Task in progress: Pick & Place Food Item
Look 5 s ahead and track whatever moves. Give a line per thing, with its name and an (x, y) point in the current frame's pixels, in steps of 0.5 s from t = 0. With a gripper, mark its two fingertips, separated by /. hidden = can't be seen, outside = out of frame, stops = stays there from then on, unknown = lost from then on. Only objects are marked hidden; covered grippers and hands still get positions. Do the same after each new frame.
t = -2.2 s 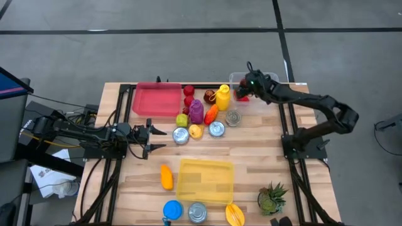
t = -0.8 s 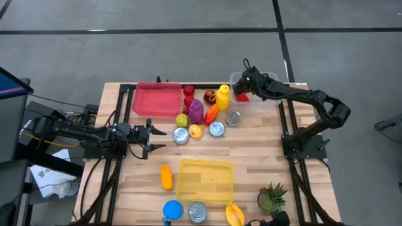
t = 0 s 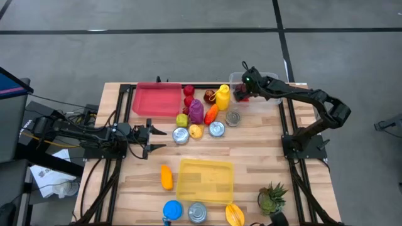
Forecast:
robot's right gripper: (237, 92)/(250, 86) (235, 86)/(248, 79) (230, 90)/(241, 81) (224, 90)/(234, 80) (223, 88)/(231, 78) (221, 90)/(228, 81) (222, 89)/(229, 81) (221, 89)/(229, 82) (222, 90)/(228, 84) (224, 89)/(227, 84) (225, 86)/(225, 86)

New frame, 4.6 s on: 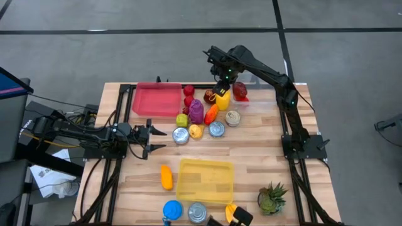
robot's right gripper: (224, 88)/(227, 85) (225, 87)/(225, 87) (223, 88)/(223, 88) (223, 88)/(223, 88) (225, 91)/(230, 84) (221, 93)/(228, 84) (222, 94)/(228, 85) (222, 94)/(227, 86) (223, 94)/(226, 87) (224, 96)/(227, 89) (218, 97)/(221, 90)

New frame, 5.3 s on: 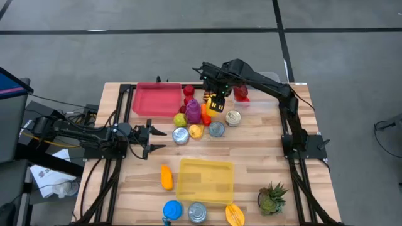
yellow squeeze bottle: (214, 104) (208, 120) (203, 136) (202, 156) (207, 167) (209, 169) stops
robot's right gripper: (217, 101)/(219, 94) (212, 116)/(214, 109) (210, 133)/(211, 125) (209, 153)/(208, 143) (217, 164)/(217, 155) (216, 165)/(215, 156) (211, 167)/(210, 158) (207, 171)/(206, 161) (210, 173)/(210, 157) (200, 165)/(199, 148) (168, 147)/(164, 125)

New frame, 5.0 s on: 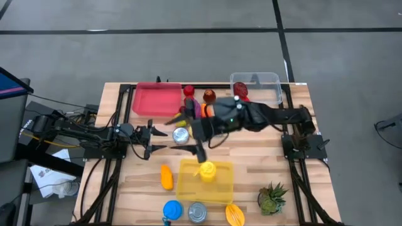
robot's left gripper: (168, 136)/(167, 146) (168, 136)/(167, 146) (168, 135)/(168, 145) (171, 130)/(171, 141) (180, 118)/(182, 129) (181, 102)/(183, 116) (186, 97)/(185, 110) (188, 99)/(188, 112) (189, 90)/(190, 104) (191, 94)/(193, 110) (193, 96)/(195, 110)
robot's right gripper: (168, 147)/(164, 125) (177, 129)/(173, 107) (203, 123)/(202, 106) (213, 132)/(213, 117) (218, 136)/(219, 122) (219, 139)/(220, 126) (220, 141)/(220, 128) stops

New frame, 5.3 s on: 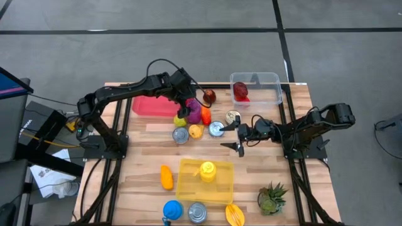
purple squeeze bottle: (193, 112) (193, 111) (194, 111) (193, 110) (191, 118) (189, 129) (187, 140) (186, 154) (185, 160) (187, 163) (188, 165)
robot's left gripper: (193, 98)/(194, 112) (193, 98)/(194, 110) (193, 101)/(194, 109) (193, 100)/(194, 108) (183, 96)/(185, 104) (185, 114)/(184, 123) (185, 130)/(184, 140) (186, 144)/(184, 153) (185, 150)/(183, 159) (188, 154)/(185, 163) (189, 158)/(186, 167)

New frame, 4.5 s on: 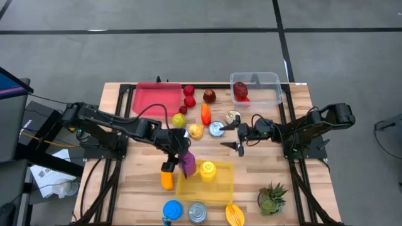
robot's left gripper: (188, 154)/(185, 163) (189, 158)/(186, 167) (189, 158)/(184, 169) (189, 157)/(184, 170) (183, 155)/(177, 170) (170, 172)/(162, 187) (169, 187)/(158, 203) (170, 194)/(158, 206) (172, 198)/(161, 210) (174, 204)/(162, 217) (176, 200)/(165, 216)

